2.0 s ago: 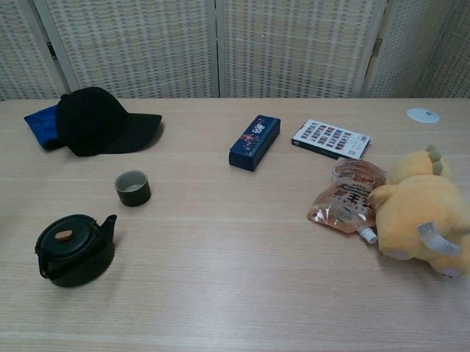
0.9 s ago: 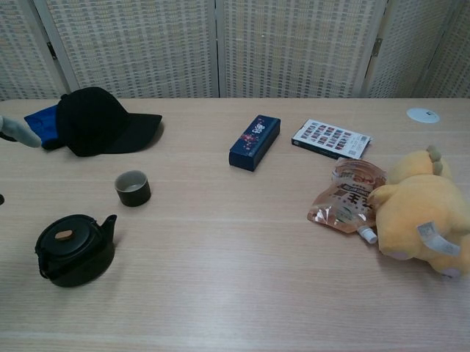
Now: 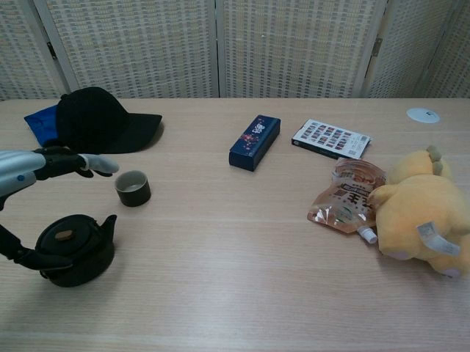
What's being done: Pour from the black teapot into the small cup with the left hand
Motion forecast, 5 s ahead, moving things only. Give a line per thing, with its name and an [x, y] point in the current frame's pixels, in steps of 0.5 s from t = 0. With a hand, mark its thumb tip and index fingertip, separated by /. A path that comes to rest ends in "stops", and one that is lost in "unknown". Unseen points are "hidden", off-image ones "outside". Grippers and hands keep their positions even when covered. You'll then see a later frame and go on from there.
black teapot: [76, 250] [76, 250] [70, 235] [71, 213] [78, 194] stops
left robot hand: [71, 263]/[117, 169] [89, 276]/[135, 186] [70, 262]/[116, 181] [49, 232]/[95, 157] [49, 212]/[89, 143] [31, 203]/[66, 135] [32, 214]/[56, 167] [40, 227]/[59, 187] [44, 230]/[62, 191] [47, 234]/[64, 195] [50, 238]/[67, 198]

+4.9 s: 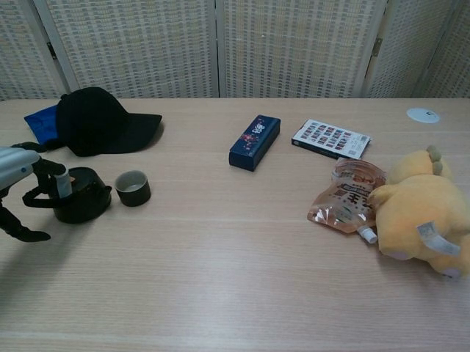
black teapot: [76, 195] [77, 197] [78, 198] [78, 199] [77, 200] [73, 205] [68, 210] [56, 219] [36, 213] [23, 194] [23, 176]
left robot hand: [49, 238]/[66, 197] [53, 238]/[70, 199] [49, 242]/[65, 202] [47, 246]/[63, 207] [47, 253]/[61, 216] [44, 261]/[51, 229] [57, 253]/[29, 232] [67, 195]/[9, 208] [57, 168]/[1, 181] [48, 151]/[0, 160] [48, 133]/[0, 138]

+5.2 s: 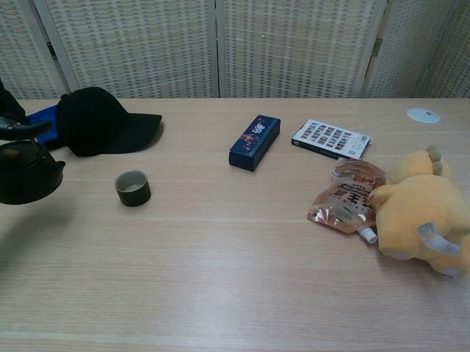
black teapot: [25, 169] [35, 168] [46, 168] [62, 165] [69, 159] [65, 152] [75, 151] [82, 151] [81, 147] [79, 144] [76, 144]
left robot hand: [51, 125]/[0, 129] [59, 124]/[6, 127] [73, 129]/[19, 128] [91, 128]/[38, 126] [101, 129]/[52, 123] [102, 132]/[60, 125] [115, 137]/[75, 130] [123, 142]/[84, 134] [124, 141]/[85, 134] [123, 139]/[83, 131] [120, 139]/[80, 132]

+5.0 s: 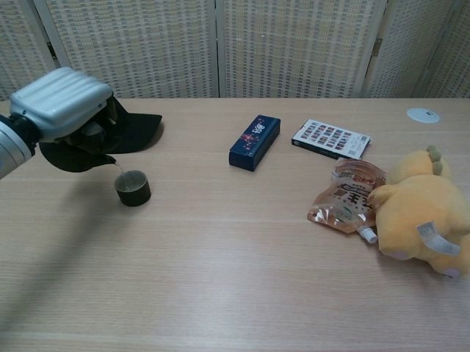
black teapot: [76, 144] [73, 143] [71, 142] [73, 144] [77, 148] [77, 150] [62, 154] [37, 169] [29, 186] [29, 200] [26, 206]
left robot hand: [120, 139]/[80, 132] [117, 138]/[78, 131] [117, 137]/[77, 130] [119, 138]/[79, 131] [120, 139]/[80, 132] [114, 133]/[73, 126] [85, 121]/[38, 118] [47, 117]/[3, 125] [39, 124]/[0, 142] [41, 142]/[0, 159] [44, 156]/[5, 174]

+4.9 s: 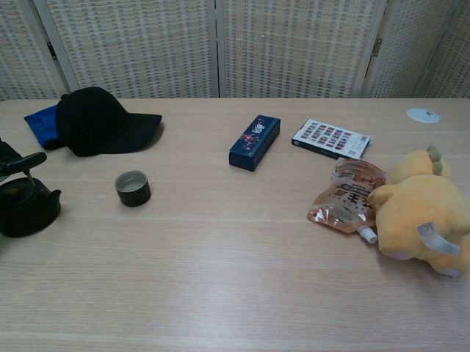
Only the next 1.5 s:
left robot hand: [45, 156]/[0, 175] [40, 155]/[23, 172] [23, 143]/[20, 141] outside

